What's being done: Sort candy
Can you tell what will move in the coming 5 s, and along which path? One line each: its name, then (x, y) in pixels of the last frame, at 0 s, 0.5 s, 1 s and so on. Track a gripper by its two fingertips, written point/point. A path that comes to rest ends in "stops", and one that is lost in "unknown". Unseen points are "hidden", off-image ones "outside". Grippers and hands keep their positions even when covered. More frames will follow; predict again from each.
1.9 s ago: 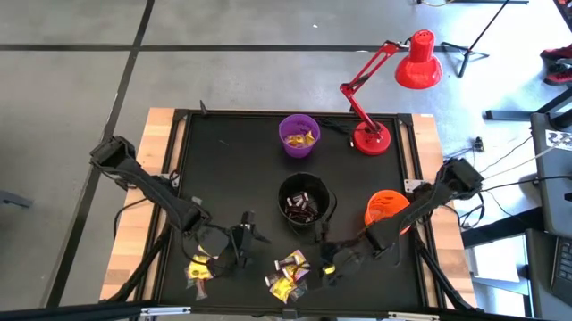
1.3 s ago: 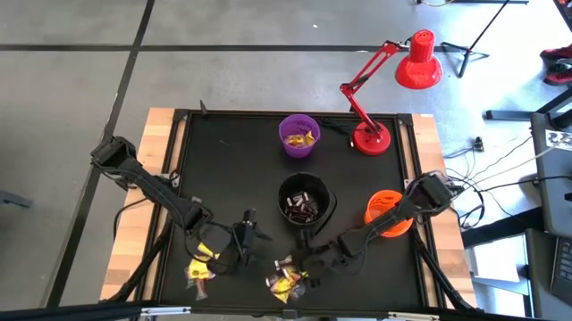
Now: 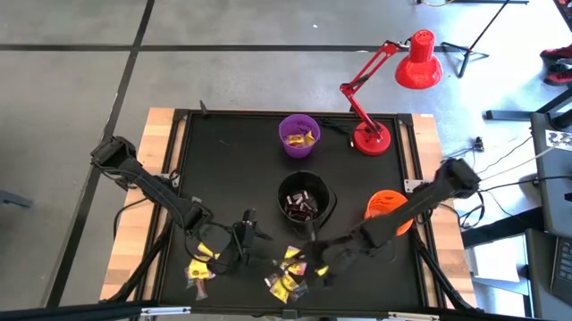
brown chocolate bar: (287, 262) (290, 242) (293, 221) (297, 201) stops
brown chocolate bar: (273, 278) (273, 278) (273, 278) (273, 278) (274, 277) (275, 274) (276, 263) (278, 252) (279, 248) (280, 247) (283, 246)
left gripper: (273, 239)/(267, 259) (273, 250)/(266, 266) (272, 260)/(265, 273) (272, 271)/(264, 281) (275, 271)/(267, 280) (278, 268)/(270, 278) (278, 259)/(272, 267) (278, 251)/(274, 257) (282, 244)/(273, 259) (282, 245)/(273, 259) (282, 245)/(279, 251)
right gripper: (289, 259)/(290, 264) (291, 240)/(292, 245) (294, 221)/(294, 226) (297, 202)/(296, 207) stops

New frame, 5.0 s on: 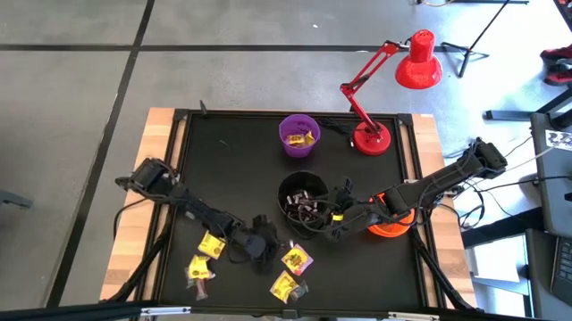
brown chocolate bar: (283, 246) (283, 239) (288, 210) (299, 193) (304, 199) stops
yellow and pink candy packet: (297, 259) (299, 262) (299, 263) (299, 263) (299, 263) (299, 263) (299, 263) (298, 263) (297, 258) (297, 251) (295, 218)
left gripper: (282, 245)/(279, 251) (282, 238)/(280, 242) (287, 208)/(286, 211) (299, 193)/(298, 197) (299, 194)/(297, 203) (285, 198)/(279, 210) (269, 217)/(262, 228) (266, 220)/(260, 231) (266, 219)/(261, 230) stops
right gripper: (297, 202)/(296, 207) (297, 202)/(296, 207) (297, 202)/(296, 207) (298, 201)/(296, 208) (305, 210)/(302, 223) (303, 249)/(304, 263) (294, 258)/(298, 271) (295, 261)/(298, 270) (298, 255)/(300, 262) (301, 248)/(303, 252) (300, 217)/(301, 222)

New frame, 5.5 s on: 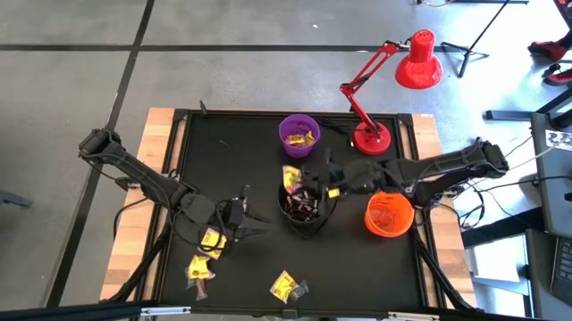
yellow and pink candy packet: (292, 179) (317, 154) (323, 129) (307, 126) (295, 139) stops
left gripper: (271, 222)/(268, 232) (271, 221)/(269, 231) (271, 213)/(270, 225) (272, 210)/(271, 221) stops
right gripper: (299, 181)/(298, 185) (323, 157)/(321, 161) (327, 134)/(324, 137) (311, 128)/(309, 133) (302, 132)/(301, 141) (306, 194)/(307, 206) (304, 241)/(307, 255) (298, 259)/(302, 273) (295, 269)/(300, 283) (291, 280)/(298, 292) (290, 278)/(298, 290)

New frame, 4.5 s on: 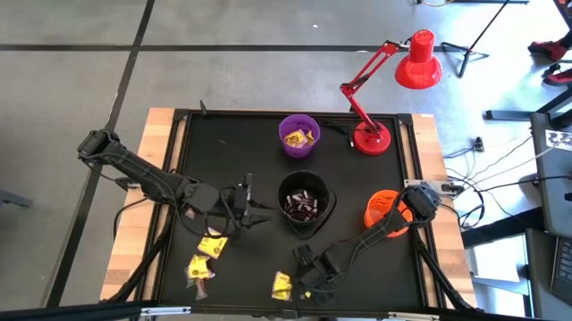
clear-wrapped candy: (298, 289) (300, 286) (299, 286) (299, 285) (302, 269) (340, 218) (366, 198) (378, 200) (381, 203) (384, 206) (389, 208)
right gripper: (291, 280)/(298, 292) (290, 278)/(298, 290) (295, 282)/(300, 290) (296, 282)/(300, 287) (302, 267)/(304, 271) (342, 215)/(343, 219) (368, 193)/(369, 198) (379, 195)/(380, 199) (382, 197)/(383, 201) (384, 200)/(386, 203) (388, 202)/(390, 205)

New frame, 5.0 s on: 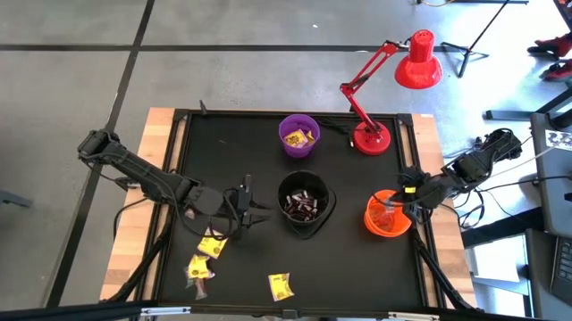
right gripper: (388, 202)/(390, 205) (392, 204)/(394, 208) (391, 209)/(394, 213) (388, 206)/(393, 215) (377, 193)/(381, 204) (359, 173)/(358, 181) (350, 183)/(350, 192) (337, 198)/(335, 209) (323, 217)/(322, 229) (301, 251)/(303, 264) (284, 276)/(289, 287)

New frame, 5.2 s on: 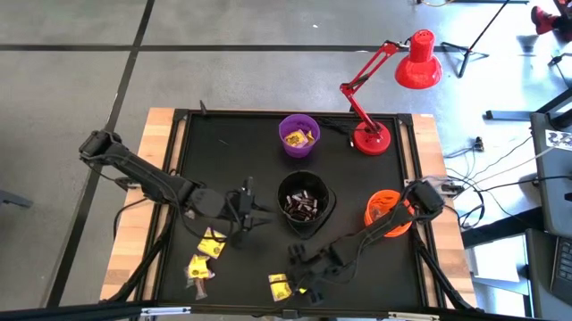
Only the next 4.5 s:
yellow candy packet: (281, 286) (279, 289) (278, 291) (277, 291) (276, 290) (276, 289) (275, 286) (271, 275) (279, 230) (296, 166)
right gripper: (282, 280)/(288, 291) (281, 282)/(287, 292) (280, 284)/(287, 293) (279, 283)/(286, 293) (277, 283)/(283, 293) (274, 283)/(281, 293) (274, 283)/(278, 289) (273, 274)/(275, 279) (283, 231)/(284, 236) (300, 170)/(299, 174)

